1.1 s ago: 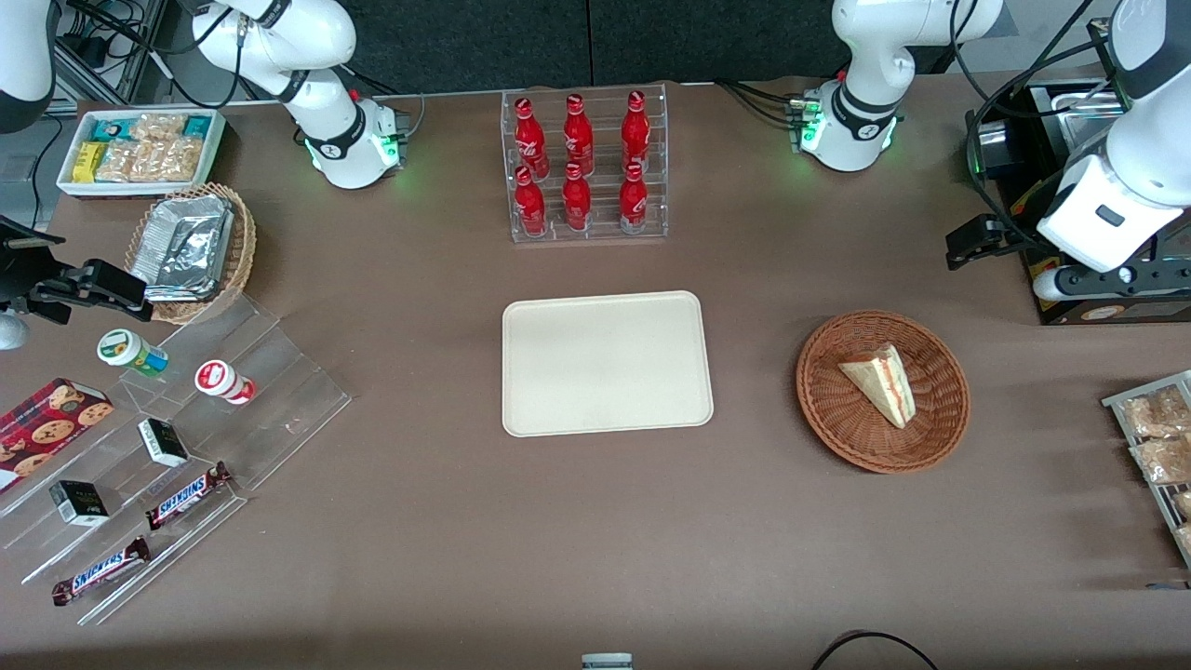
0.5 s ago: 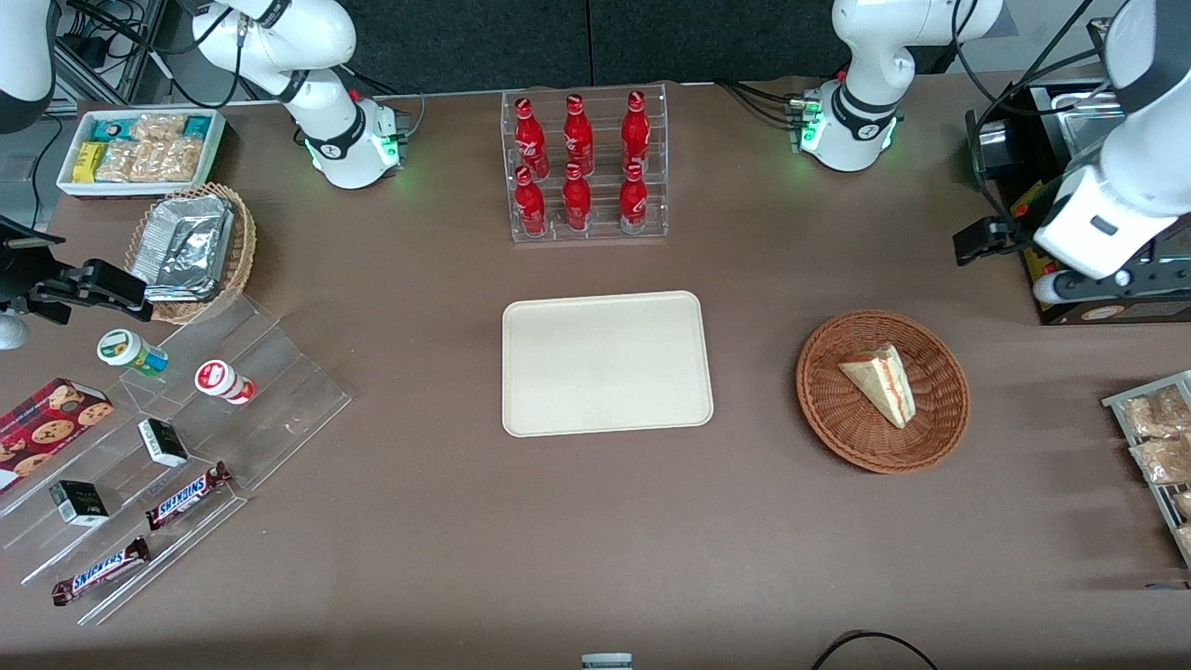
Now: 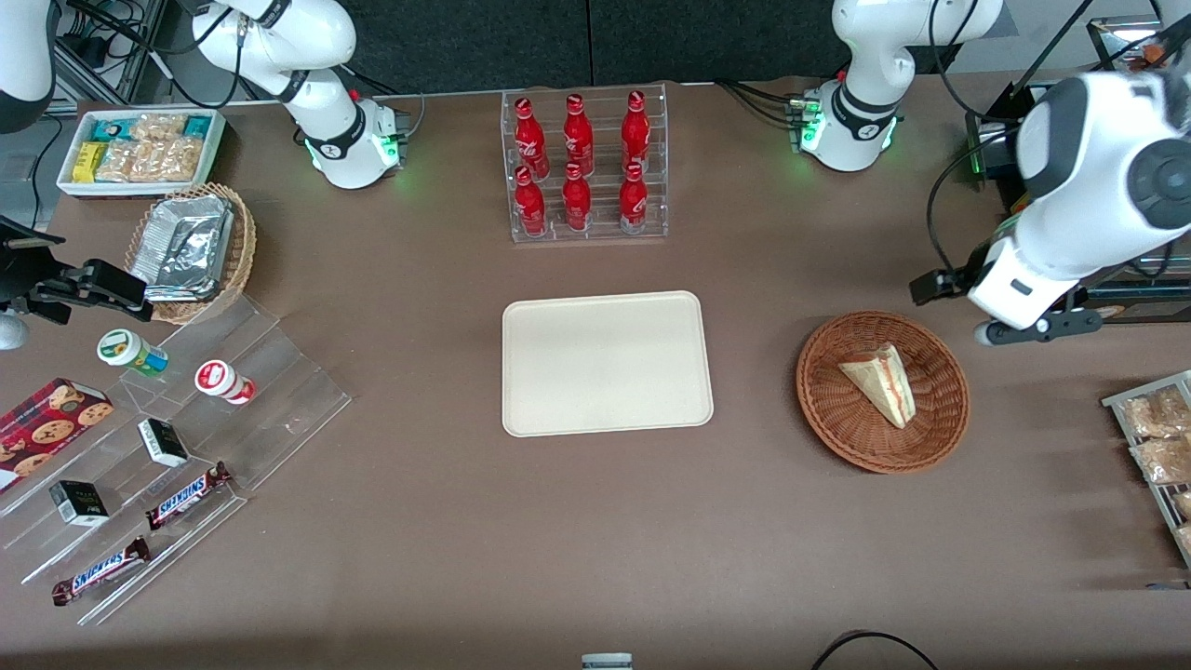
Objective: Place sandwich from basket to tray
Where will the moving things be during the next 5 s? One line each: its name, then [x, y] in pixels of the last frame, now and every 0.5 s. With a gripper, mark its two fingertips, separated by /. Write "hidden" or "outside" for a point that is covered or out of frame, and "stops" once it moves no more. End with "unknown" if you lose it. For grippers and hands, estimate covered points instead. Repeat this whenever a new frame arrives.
wrapped triangular sandwich: [880, 383] [880, 383] [880, 383] [880, 383] [876, 383] [856, 382] [835, 382] [741, 380] [655, 380] [620, 374] [609, 367]
gripper: [919, 300]/[982, 290] [896, 352]/[944, 328] [887, 374]/[926, 344] [871, 380]/[908, 351] [871, 375]/[891, 360] [880, 367]/[889, 360] [849, 366]/[857, 362] [738, 349]/[748, 347] [652, 357]/[661, 356] [617, 353]/[625, 353] [610, 348]/[618, 347]

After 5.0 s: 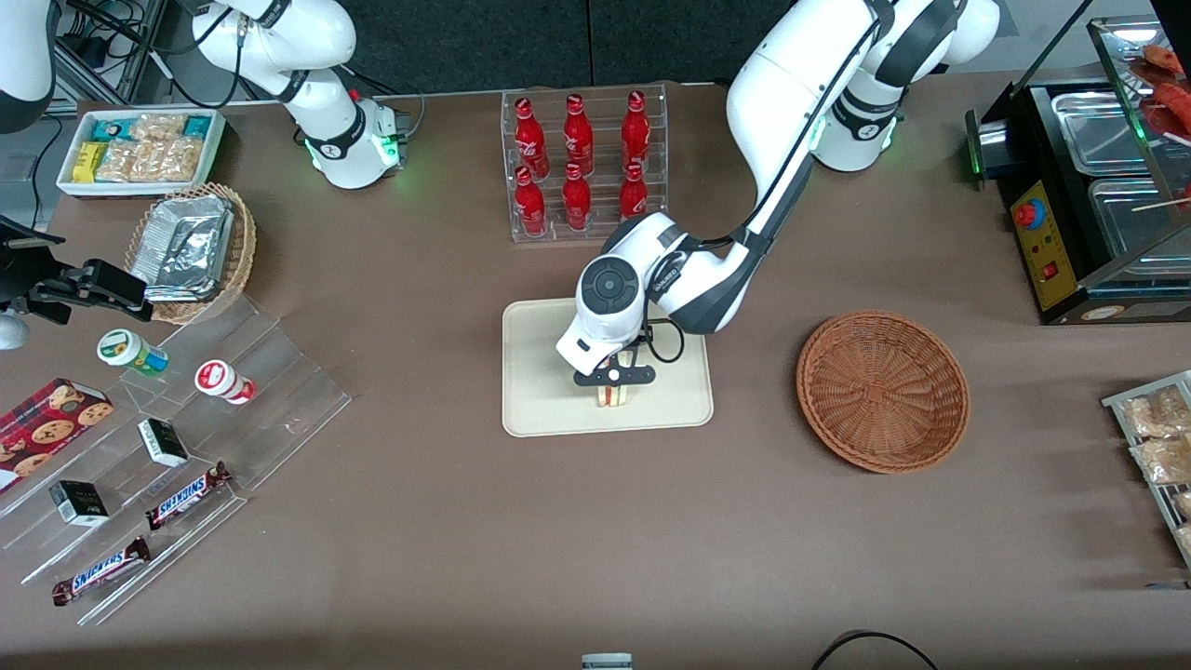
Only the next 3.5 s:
gripper: [609, 347]/[617, 347] [600, 348]/[628, 346] [590, 356]/[639, 354] [620, 361]/[673, 366] [705, 367]/[762, 381] [810, 370]/[873, 375] [891, 338]/[958, 337] [951, 257]/[1021, 253]

